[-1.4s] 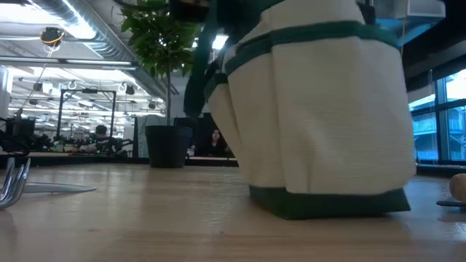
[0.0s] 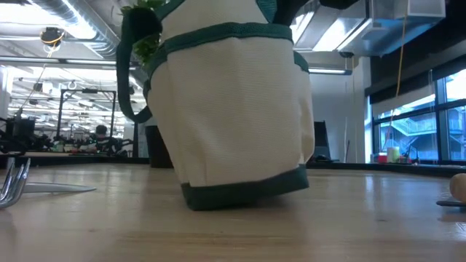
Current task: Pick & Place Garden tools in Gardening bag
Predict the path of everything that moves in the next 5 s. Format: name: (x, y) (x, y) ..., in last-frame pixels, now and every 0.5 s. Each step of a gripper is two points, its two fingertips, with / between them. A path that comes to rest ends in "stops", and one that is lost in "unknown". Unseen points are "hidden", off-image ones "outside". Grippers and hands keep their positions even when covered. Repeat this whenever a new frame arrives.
cream canvas gardening bag with green trim: (229, 98) (225, 97) (221, 97) (217, 96) (217, 96) (227, 97) (232, 98) (236, 98) (230, 97) (225, 96) (239, 97)
green and white spray bottle: hidden hidden hidden hidden (161, 51) (171, 65) (176, 80) (178, 89) (173, 100) (168, 103) (183, 100)
right gripper: (269, 38)/(277, 38) (267, 40)/(274, 40) (264, 43)/(271, 43) (262, 45)/(270, 45) (266, 43)/(273, 43) (271, 39)/(278, 39) (273, 37)/(280, 37) (273, 36)/(281, 36) (271, 33)/(278, 33) (268, 31)/(275, 31) (280, 26)/(287, 26)

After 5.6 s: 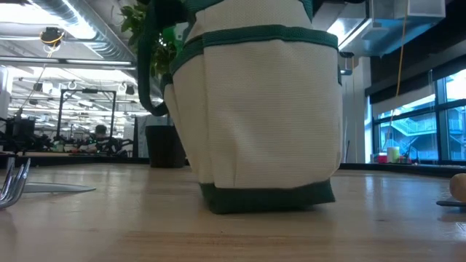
left gripper: outside outside outside (111, 5)/(106, 4) (109, 8)/(104, 6) (111, 12)/(112, 9) (134, 22)/(157, 14) (162, 24)/(191, 17) (189, 24)/(214, 20) (208, 29)/(229, 25) (212, 29)/(234, 25)

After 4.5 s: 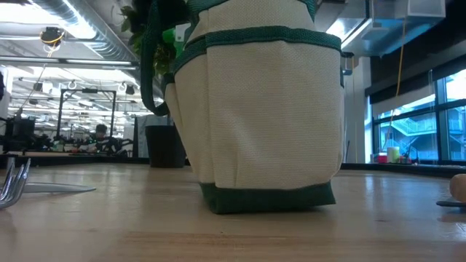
dark green pruning shears: (462, 198) (462, 198) (462, 198) (462, 198) (462, 198) (463, 197) (462, 188) (453, 187) (436, 185) stops
left gripper: (208, 29)/(229, 25) (212, 29)/(234, 25) (217, 29)/(239, 25) (218, 29)/(240, 25) (218, 29)/(240, 25) (218, 29)/(240, 25) (218, 29)/(240, 25) (218, 29)/(240, 25) (217, 29)/(239, 25) (201, 29)/(222, 24) (166, 30)/(185, 19)
right gripper: outside outside (446, 55)/(465, 52) outside outside outside (465, 182)/(465, 183) (455, 179)/(462, 180) (434, 168)/(438, 167) (403, 134)/(407, 132) outside

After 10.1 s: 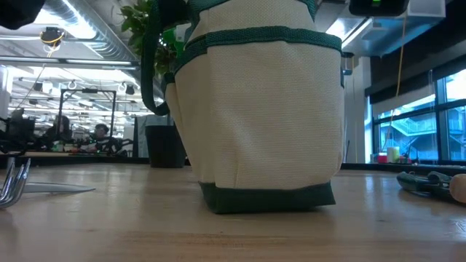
metal hand rake with wooden handle: (6, 189) (6, 189) (6, 189) (6, 189) (6, 189) (6, 189) (6, 189) (6, 189) (6, 189) (33, 87) (135, 2)

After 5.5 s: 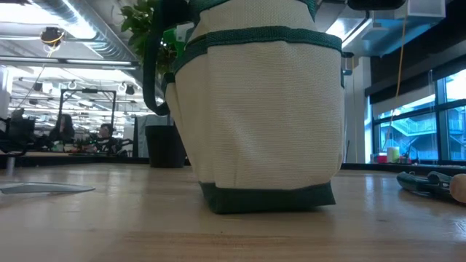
cream canvas gardening bag with green trim: (256, 100) (257, 102) (260, 105) (260, 109) (259, 112) (259, 114) (250, 116) (246, 117) (249, 118) (252, 119) (256, 119)
green and white spray bottle: (207, 98) (207, 98) (207, 98) (206, 100) (205, 101) (205, 104) (201, 104) (199, 104) (201, 105) stops
metal hand rake with wooden handle: hidden hidden (208, 3) (215, 13) (218, 26) (222, 33) (218, 41) (216, 45) stops
left gripper: outside outside outside (227, 7)/(208, 18) (233, 19)/(214, 32) (236, 26)/(218, 38) (233, 36)/(213, 45) (232, 43)/(211, 51) stops

